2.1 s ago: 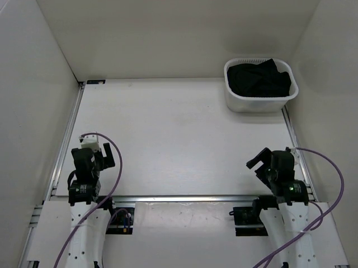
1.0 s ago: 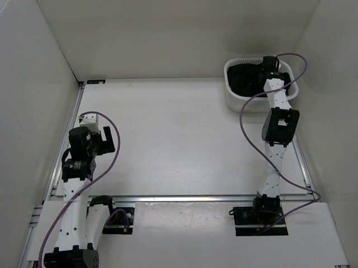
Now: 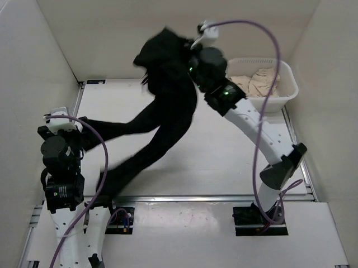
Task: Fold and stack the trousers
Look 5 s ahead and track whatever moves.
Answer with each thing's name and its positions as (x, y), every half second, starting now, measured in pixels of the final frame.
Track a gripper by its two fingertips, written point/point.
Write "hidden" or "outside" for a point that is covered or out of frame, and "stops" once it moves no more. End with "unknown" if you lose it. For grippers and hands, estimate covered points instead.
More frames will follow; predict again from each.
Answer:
black trousers: (154, 112) (142, 138) (147, 143) (156, 150) (161, 158) (166, 162) (168, 138) (171, 133) (175, 147) (178, 158) (178, 158)
robot's left gripper: (64, 126)/(88, 120) (77, 139)/(98, 135) (94, 165)/(113, 163) (94, 166)/(113, 163) (88, 173)/(107, 169) (84, 183)/(100, 178) (88, 167)/(88, 167) (93, 140)/(108, 139) (87, 163)/(104, 161) (78, 147)/(95, 143) (75, 139)/(91, 133)
robot's right gripper: (176, 48)/(177, 48) (196, 116)/(215, 116) (158, 135)/(172, 131) (206, 163)/(208, 163) (177, 108)/(194, 105) (167, 131)/(168, 131) (192, 76)/(192, 76) (231, 123)/(231, 123) (259, 165)/(275, 179) (257, 139)/(270, 155) (249, 161)/(261, 176)

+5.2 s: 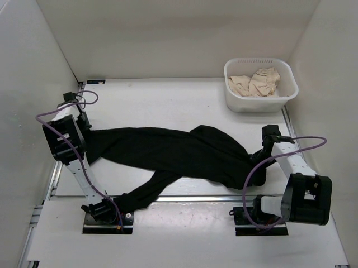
black trousers: (178, 159) (177, 148) (176, 144) (177, 146) (179, 144) (189, 155) (191, 160) (187, 160) (184, 150) (183, 134) (182, 133)
robot's left gripper: (86, 136)/(87, 135) (68, 118)/(68, 118) (71, 136)/(84, 132) (90, 132)/(105, 128) (98, 132)/(98, 131) (85, 145)/(85, 145) (82, 138)/(82, 138) (80, 130)/(80, 130) (80, 123)/(80, 123) (80, 133)/(80, 132) (81, 135)/(81, 135)
robot's right gripper: (251, 168)/(252, 169) (260, 91)/(260, 91) (255, 155)/(255, 155) (259, 156)/(259, 156) (268, 128)/(268, 128) (275, 169)/(287, 186) (207, 116)/(225, 116) (198, 138)/(198, 138) (209, 101)/(209, 101) (188, 94)/(204, 98) (235, 153)/(247, 170)

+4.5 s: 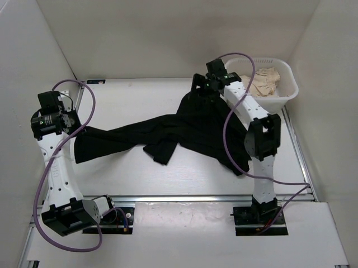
black trousers: (182, 133) (182, 133) (180, 131) (184, 132) (199, 148) (201, 160) (199, 162) (198, 161) (198, 155) stops
robot's left gripper: (80, 132)/(80, 132) (81, 134)/(81, 134) (73, 134)/(73, 134) (51, 123)/(51, 122) (58, 153)/(58, 153) (62, 155)/(62, 155) (68, 158)/(69, 158) (68, 158)/(68, 158) (66, 158)/(66, 158) (70, 163)/(70, 163) (67, 161)/(67, 161)
robot's right gripper: (190, 98)/(206, 102) (235, 155)/(245, 171) (241, 162)/(241, 162) (274, 127)/(274, 127) (277, 158)/(277, 158) (249, 134)/(269, 142) (176, 134)/(193, 129) (177, 134)/(177, 134) (173, 77)/(180, 83) (198, 121)/(214, 128) (256, 179)/(270, 195)

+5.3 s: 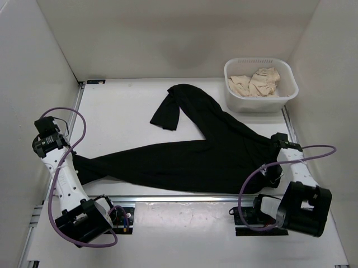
black trousers: (198, 152) (198, 148) (199, 150) (200, 154) (200, 154) (198, 154) (191, 154) (190, 153) (190, 153) (190, 153) (187, 152)
robot's left gripper: (65, 160)/(65, 160) (53, 110)/(53, 110) (78, 171)/(78, 171) (68, 192)/(72, 189) (62, 182)/(74, 171) (76, 177)/(83, 173) (69, 147)/(79, 143) (72, 155)/(84, 150) (141, 98)/(155, 99) (152, 115)/(162, 116) (150, 120)/(150, 120)
robot's right gripper: (263, 182)/(265, 184) (274, 112)/(274, 112) (272, 177)/(272, 177) (275, 176)/(284, 187) (286, 167)/(298, 183) (261, 160)/(265, 163) (253, 158)/(256, 161) (262, 155)/(273, 168) (271, 114)/(279, 126) (266, 129)/(270, 135) (269, 133)/(269, 133)

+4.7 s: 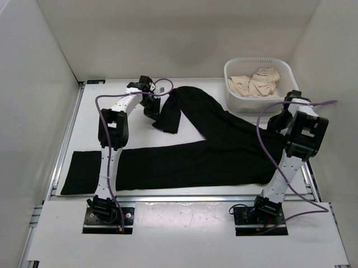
black trousers: (190, 153) (185, 152) (181, 148) (178, 154) (177, 156) (177, 156) (177, 151) (174, 159) (172, 164) (171, 165) (170, 167)
robot's left gripper: (160, 122)/(160, 122) (116, 105)/(116, 105) (89, 94)/(89, 94) (91, 148)/(98, 148) (80, 126)/(98, 123) (100, 148)/(101, 148) (84, 113)/(84, 113) (71, 153)/(71, 153) (61, 163)/(61, 163) (51, 166)/(51, 166) (67, 201)/(67, 201)
robot's right gripper: (268, 133)/(268, 133) (276, 126)/(276, 126) (283, 116)/(283, 116) (273, 120)/(273, 120) (273, 122)/(273, 122) (273, 123)/(273, 123) (273, 116)/(273, 116) (267, 141)/(267, 141) (272, 147)/(272, 147) (267, 156)/(267, 156) (267, 169)/(272, 174)

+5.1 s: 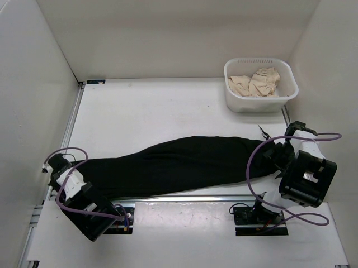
black trousers: (170, 167) (170, 167) (176, 163) (179, 149) (179, 149) (179, 150) (174, 150) (152, 150) stops
robot's left gripper: (65, 202)/(65, 201) (34, 182)/(49, 171) (71, 190)/(81, 190) (82, 149)/(93, 149) (76, 155)/(88, 156) (75, 160)/(87, 161) (76, 163)/(89, 165) (83, 160)/(95, 164) (85, 157)/(97, 161) (85, 157)/(97, 161) (87, 157)/(100, 160)
robot's right gripper: (264, 166)/(276, 178) (262, 135)/(276, 145) (237, 150)/(237, 150) (249, 126)/(249, 126) (252, 118)/(267, 131) (258, 148)/(267, 164) (270, 150)/(271, 151) (199, 112)/(200, 112) (167, 144)/(168, 144) (141, 164)/(153, 149) (192, 129)/(209, 127)

